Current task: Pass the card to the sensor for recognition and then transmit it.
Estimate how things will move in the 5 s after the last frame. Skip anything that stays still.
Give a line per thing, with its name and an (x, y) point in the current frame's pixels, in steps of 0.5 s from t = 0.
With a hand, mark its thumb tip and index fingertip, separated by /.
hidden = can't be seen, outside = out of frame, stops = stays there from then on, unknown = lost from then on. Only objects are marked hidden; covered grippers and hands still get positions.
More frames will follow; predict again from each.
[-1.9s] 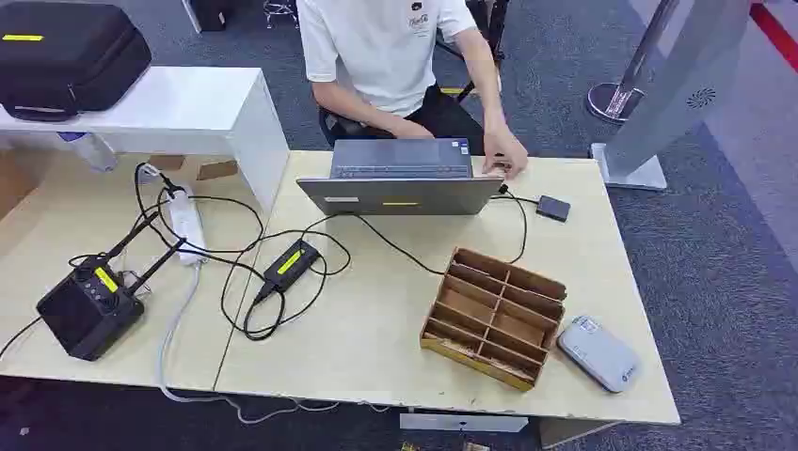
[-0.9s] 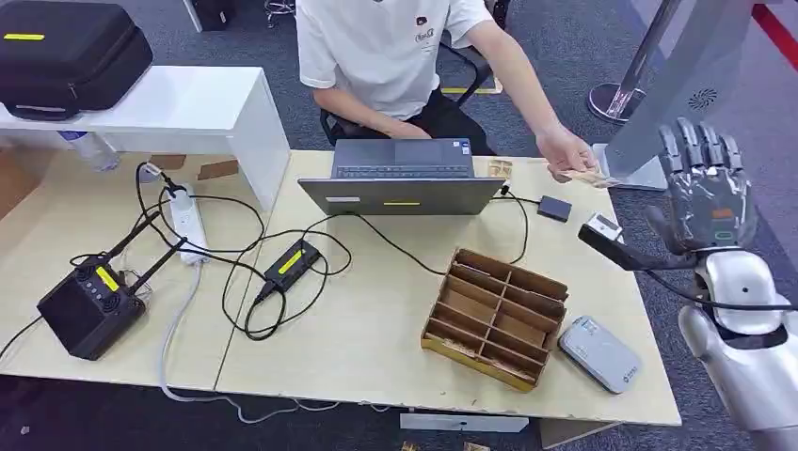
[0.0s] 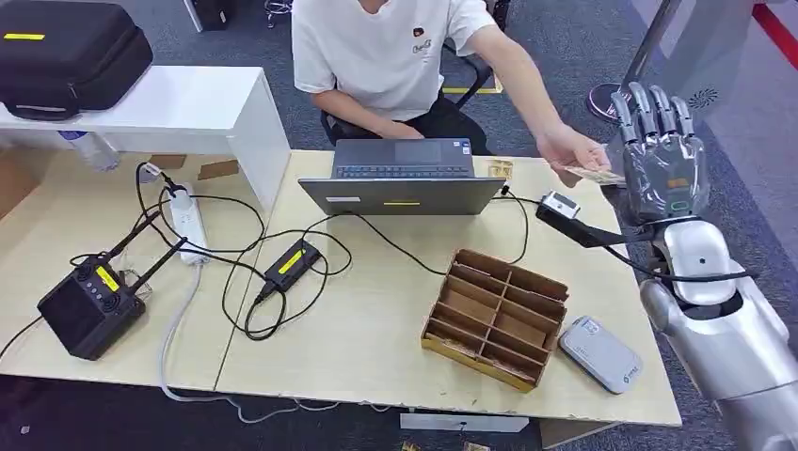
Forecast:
tan printed card: (595, 174) (595, 156) (603, 193) (618, 254) (627, 321) (618, 306) (615, 297) (615, 311) (618, 324) (618, 311) (612, 195)
robot hand: (606, 186)/(616, 95) (611, 157)/(620, 137) (616, 197)/(624, 183) (631, 261)/(638, 251) (645, 333)/(645, 321) (632, 314)/(632, 302) (624, 303)/(627, 290) (624, 316)/(628, 303) (627, 329)/(632, 317) (628, 317)/(634, 304) (622, 201)/(630, 186)
human hand on the right: (574, 178)/(597, 171) (580, 162)/(598, 164) (510, 153)/(528, 158) (471, 149)/(489, 155) (477, 152)/(494, 157) (484, 153)/(503, 157) (487, 153)/(507, 157) (487, 153)/(508, 157) (487, 153)/(508, 157) (493, 152)/(519, 152) (523, 143)/(571, 128)

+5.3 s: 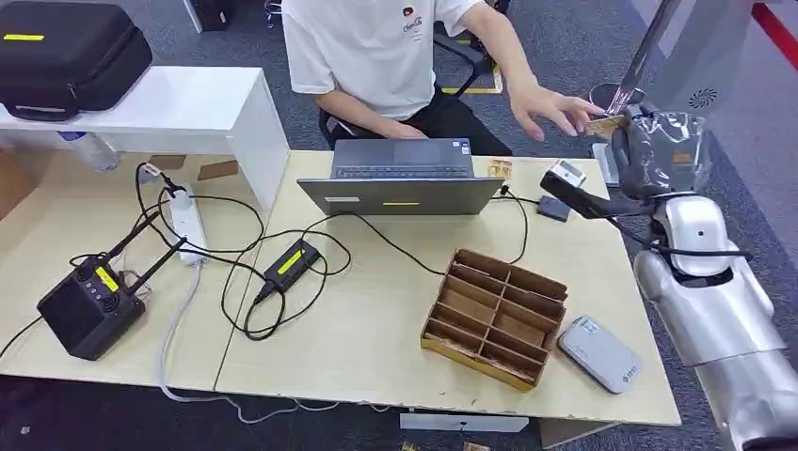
tan printed card: (608, 126) (565, 142) (521, 158) (501, 166) stops
robot hand: (618, 132)/(627, 115) (594, 183)/(607, 143) (570, 234)/(588, 171) (570, 286)/(601, 216) (581, 331)/(624, 264) (566, 362)/(601, 290) (534, 428)/(569, 352) (511, 446)/(542, 366) (508, 421)/(540, 347) (506, 396)/(538, 327) (503, 377)/(537, 312)
human hand on the right: (541, 138)/(602, 113) (524, 142)/(566, 133) (507, 147)/(529, 153) (494, 158)/(512, 169) (486, 171)/(507, 180) (488, 164)/(509, 169) (505, 135)/(519, 139) (495, 153)/(512, 157) stops

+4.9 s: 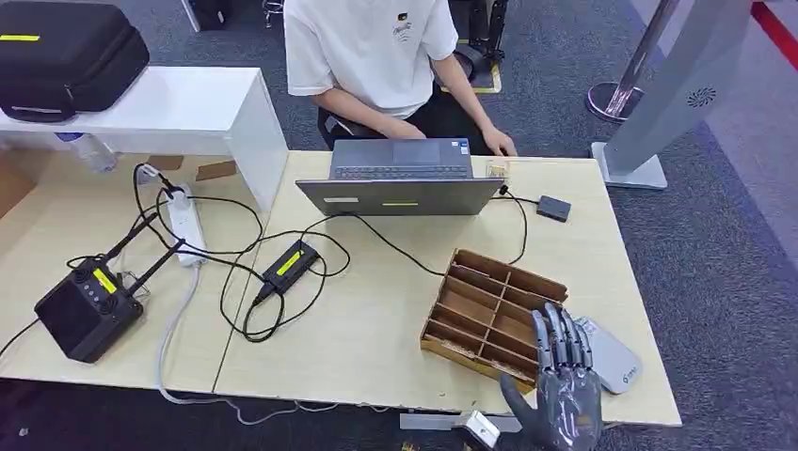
tan printed card: (509, 369) (509, 369) (509, 369) (509, 369) (509, 369) (509, 369) (511, 370) (518, 364) (525, 358) (525, 295) (518, 215)
brown wooden compartment organizer: (494, 319) (494, 319) (494, 319) (494, 319) (494, 319) (494, 319) (496, 322) (504, 325) stops
robot hand: (504, 376)/(536, 311) (503, 380)/(539, 316) (500, 389)/(537, 326) (499, 394)/(535, 329) (501, 405)/(533, 340) (504, 405)/(530, 348) (520, 388)/(524, 368) (528, 377)/(533, 361) (536, 366)/(542, 353) (538, 301)/(544, 288) (531, 219)/(534, 204)
human hand on the right: (497, 154)/(512, 157) (497, 154)/(512, 157) (497, 154)/(512, 157) (497, 154)/(512, 157) (497, 154)/(512, 157) (497, 154)/(512, 157) (497, 154)/(512, 157) (497, 154)/(512, 157) (497, 154)/(512, 157) (500, 151)/(514, 154) (510, 133)/(521, 140)

